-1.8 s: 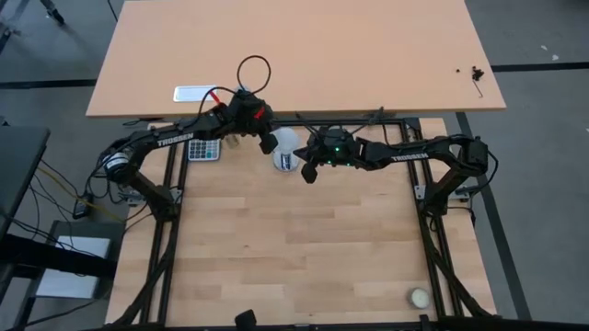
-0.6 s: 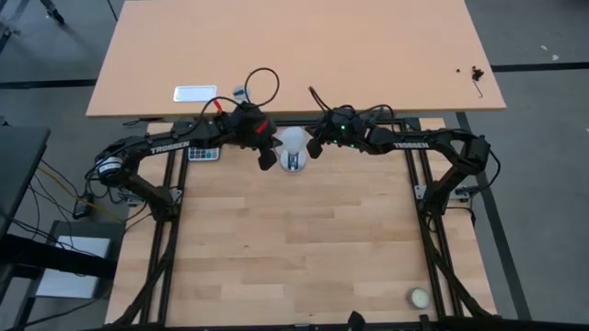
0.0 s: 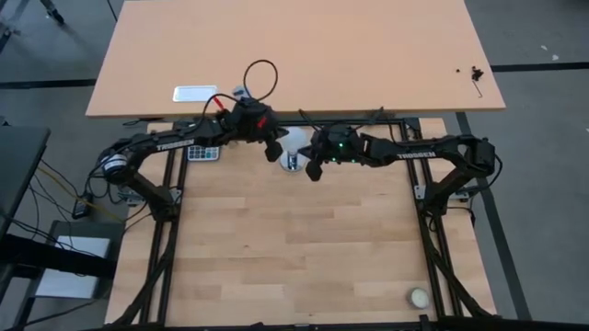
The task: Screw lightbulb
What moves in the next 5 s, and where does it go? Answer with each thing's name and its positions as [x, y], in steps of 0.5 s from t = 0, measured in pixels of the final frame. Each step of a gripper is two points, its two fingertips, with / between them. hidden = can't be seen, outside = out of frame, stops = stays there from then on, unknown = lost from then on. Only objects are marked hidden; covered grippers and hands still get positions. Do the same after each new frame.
robot's right gripper: [299, 152]/[299, 151] [302, 148]/[302, 148] [309, 134]/[309, 134] [306, 140]/[306, 139] [299, 153]/[299, 152] [305, 144]/[305, 144] [311, 132]/[311, 131] [300, 151]/[300, 151] [306, 141]/[306, 141] [310, 138]/[311, 138] [307, 146]/[307, 145]

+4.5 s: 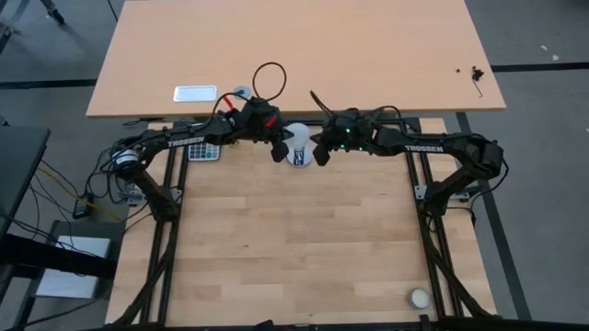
white lightbulb: [296, 136] [298, 135] [298, 133] [298, 132] [300, 134] [298, 134] [298, 136] [295, 144] [292, 152] stops
round lamp base with socket: [299, 155] [298, 155] [299, 153] [301, 151] [302, 152] [297, 154] [297, 156] [294, 164] [292, 172] stops
robot's left gripper: [293, 135]/[293, 135] [297, 128]/[297, 128] [296, 131]/[296, 131] [296, 136]/[296, 136] [294, 133]/[294, 133] [292, 126]/[292, 126] [291, 120]/[291, 120] [287, 113]/[287, 113] [282, 115]/[282, 115] [287, 130]/[287, 130] [285, 142]/[285, 142]
robot's right gripper: [310, 138]/[311, 138] [307, 146]/[307, 145] [305, 145]/[305, 144] [316, 126]/[316, 126] [313, 137]/[314, 137] [319, 145]/[319, 144] [305, 157]/[305, 157] [300, 162]/[300, 162] [294, 186]/[294, 185] [293, 180]/[293, 179] [294, 166]/[294, 165]

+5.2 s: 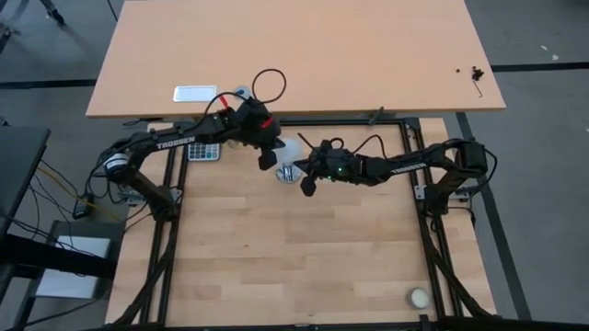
robot's left gripper: [284, 144]/[284, 144] [287, 148]/[287, 148] [286, 151]/[286, 151] [287, 149]/[287, 149] [287, 149]/[287, 149] [286, 149]/[286, 149] [288, 149]/[288, 149] [288, 142]/[288, 142] [284, 132]/[284, 132] [273, 153]/[273, 153] [268, 176]/[268, 176]
robot's right gripper: [295, 163]/[295, 163] [296, 161]/[296, 161] [306, 143]/[306, 143] [297, 164]/[298, 164] [305, 152]/[305, 152] [297, 168]/[301, 159] [285, 162]/[291, 150] [283, 157]/[287, 149] [283, 155]/[288, 148] [284, 154]/[289, 146] [282, 163]/[287, 154]

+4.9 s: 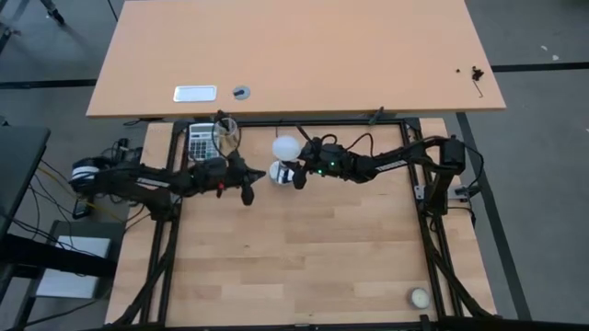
white lightbulb: [286, 149] [285, 160] [283, 164] [281, 165] [281, 165] [280, 164] [281, 165] stops
round lamp base with socket: [283, 172] [281, 180] [283, 183] stops
robot's left gripper: [266, 172]/[266, 172] [274, 183]/[274, 183] [275, 186]/[275, 186] [275, 187]/[275, 187] [275, 186]/[275, 186] [275, 186]/[275, 186] [275, 187]/[275, 187] [275, 187]/[275, 187] [276, 187]/[276, 187] stops
robot's right gripper: [282, 162]/[287, 153] [281, 172]/[286, 164] [279, 179]/[282, 169] [281, 178]/[283, 168] [278, 178]/[283, 165] [278, 174]/[282, 165] [280, 177]/[283, 166] [286, 180]/[291, 166] [300, 175]/[305, 162] [303, 168]/[304, 167] [303, 169]/[304, 168]

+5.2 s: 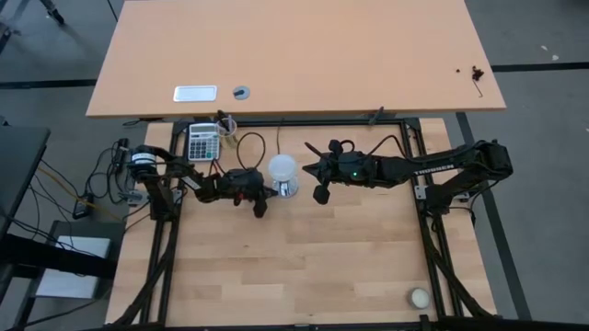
robot's left gripper: [279, 192]/[279, 192] [284, 199]/[284, 199] [279, 197]/[279, 197] [269, 184]/[269, 184] [270, 158]/[270, 158] [278, 159]/[278, 159] [276, 159]/[276, 159] [277, 161]/[277, 161] [280, 157]/[280, 157] [278, 148]/[278, 148] [279, 149]/[279, 149]
robot's right gripper: [303, 169]/[304, 168] [304, 169]/[304, 168] [305, 170]/[305, 169] [300, 179]/[300, 178] [288, 184]/[288, 184] [288, 176]/[288, 175] [289, 171]/[290, 170] [298, 150]/[298, 150] [291, 169]/[292, 168] stops

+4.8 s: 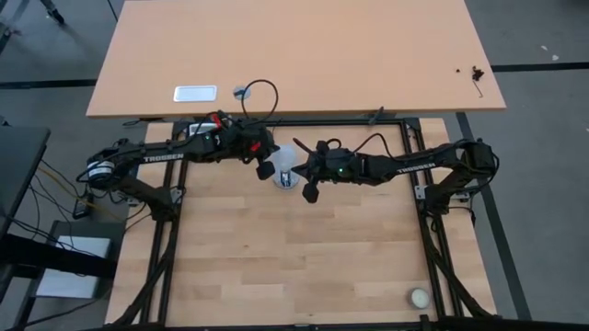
white lightbulb: [283, 158] [284, 158] [285, 157] [286, 155] [286, 154] [285, 154] [290, 154] [291, 150] stops
round lamp base with socket: [286, 177] [286, 177] [287, 176] [288, 175] [288, 174] [288, 174] [291, 168] [293, 167] [293, 167] [293, 162] [297, 163]
robot's right gripper: [292, 170]/[292, 170] [295, 166]/[296, 165] [299, 153]/[300, 152] [302, 147]/[303, 147] [293, 166]/[293, 166] [295, 160]/[295, 160] [303, 146]/[303, 145] [305, 143]/[306, 143] [298, 161]/[298, 161] [301, 151]/[302, 150] [310, 140]/[310, 139]

